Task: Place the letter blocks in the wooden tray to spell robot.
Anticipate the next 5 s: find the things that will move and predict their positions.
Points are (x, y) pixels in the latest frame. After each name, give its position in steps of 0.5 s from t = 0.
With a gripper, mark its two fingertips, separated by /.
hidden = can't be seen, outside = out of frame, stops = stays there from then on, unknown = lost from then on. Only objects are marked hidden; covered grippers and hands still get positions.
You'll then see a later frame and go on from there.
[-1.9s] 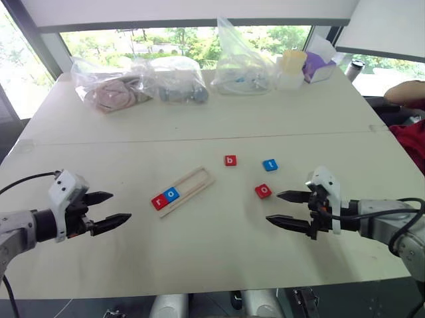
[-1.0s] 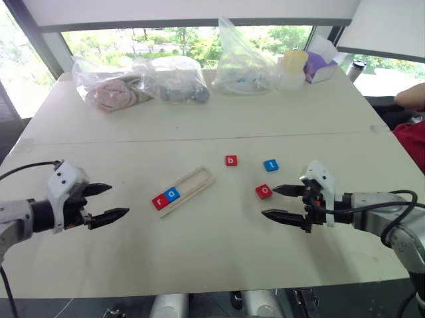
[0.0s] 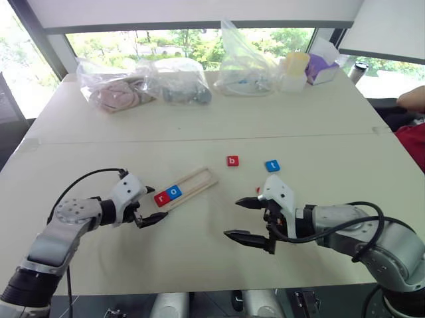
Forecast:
wooden tray: (186, 189) (195, 195) (204, 200) (198, 201) stops
red letter r block: (162, 199) (170, 198) (178, 198) (172, 199) stops
blue letter o block: (174, 192) (183, 195) (192, 197) (186, 198) stops
red letter b block: (232, 160) (234, 161) (235, 162) (227, 161) (228, 160) (228, 160) (234, 159) (274, 180) (286, 195) (282, 194) (276, 195)
left gripper: (155, 190)/(169, 213) (166, 189)/(173, 213) (177, 188)/(177, 213) (165, 188)/(165, 216) (142, 157)/(154, 181) (142, 154)/(160, 176) (154, 153)/(170, 175) (192, 164)/(202, 191) (209, 171)/(216, 199) (203, 172)/(210, 200) (192, 173)/(199, 201)
right gripper: (235, 203)/(224, 232) (253, 197)/(238, 222) (270, 191)/(252, 212) (270, 172)/(250, 190) (240, 152)/(225, 171) (222, 144)/(214, 161) (231, 149)/(226, 162) (274, 173)/(265, 181) (294, 184)/(276, 190) (308, 175)/(285, 180) (302, 182)/(276, 194)

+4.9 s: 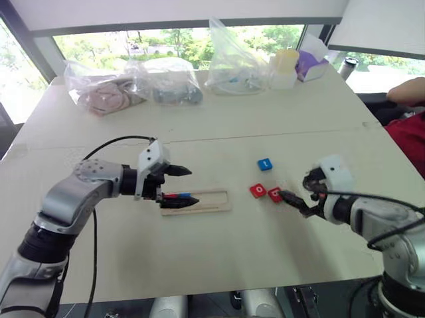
red letter b block: (276, 195) (279, 195) (278, 196) (255, 175) (221, 178) (205, 193) (202, 195) stops
left gripper: (192, 172)/(199, 200) (191, 176)/(196, 205) (191, 176)/(196, 206) (175, 182)/(180, 211) (158, 188)/(165, 218) (155, 189)/(164, 220) (156, 190)/(166, 219) (157, 189)/(167, 218) (157, 188)/(167, 216) (160, 187)/(170, 216) (163, 184)/(173, 212)
right gripper: (305, 180)/(278, 192) (293, 188)/(268, 203) (285, 192)/(268, 202) (258, 170)/(249, 181) (221, 171)/(218, 186) (204, 185)/(203, 200) (201, 187)/(200, 202) (200, 179)/(199, 199) (199, 165)/(197, 193) (207, 162)/(200, 188) (224, 148)/(212, 171)

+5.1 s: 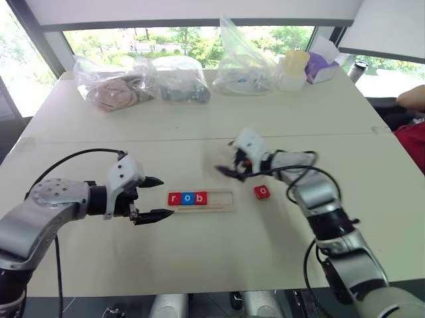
red letter o block: (262, 192) (259, 191) (259, 191) (259, 191) (258, 191) (230, 197) (216, 195) (214, 194) (213, 197) stops
left gripper: (164, 183)/(174, 211) (179, 183)/(187, 212) (188, 184)/(192, 215) (186, 187)/(188, 221) (177, 189)/(181, 223) (167, 190)/(172, 223) (164, 190)/(170, 221) (166, 190)/(173, 221) (167, 191)/(174, 222) (175, 177)/(184, 208) (191, 158)/(201, 187)
right gripper: (228, 144)/(215, 167) (257, 163)/(241, 180) (285, 169)/(271, 193) (265, 175)/(264, 204) (256, 183)/(258, 200) (228, 190)/(229, 205) (214, 188)/(214, 203) (213, 188)/(212, 202) (209, 183)/(208, 211) (245, 145)/(230, 167) (261, 156)/(252, 165)

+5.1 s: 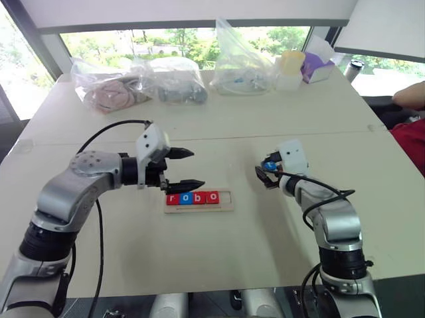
blue letter t block: (268, 165) (273, 170) (286, 179) (296, 191) (294, 191) (292, 190) (249, 170) (227, 196) stops
left gripper: (195, 154)/(205, 182) (197, 158)/(208, 186) (201, 161)/(210, 190) (207, 166)/(212, 197) (200, 175)/(205, 207) (193, 182)/(199, 215) (160, 176)/(166, 204) (167, 180)/(175, 210) (169, 177)/(177, 206) (170, 179)/(178, 209) (169, 180)/(178, 209)
right gripper: (263, 161)/(256, 167) (271, 163)/(264, 173) (287, 172)/(279, 181) (299, 184)/(286, 186) (297, 179)/(288, 195) (291, 182)/(290, 199) (251, 164)/(247, 177) (226, 189)/(228, 204) (227, 190)/(227, 205) (223, 187)/(222, 204) (223, 175)/(221, 204)

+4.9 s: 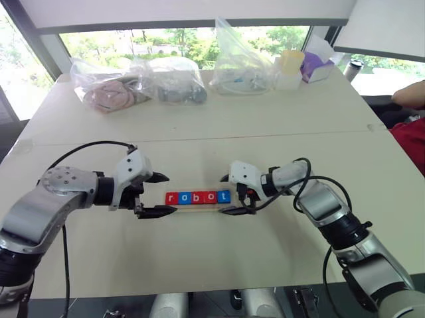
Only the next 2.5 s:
right gripper: (220, 181)/(218, 211) (235, 160)/(229, 188) (236, 168)/(232, 197) (233, 168)/(229, 197) (240, 168)/(232, 194) (237, 170)/(229, 197)

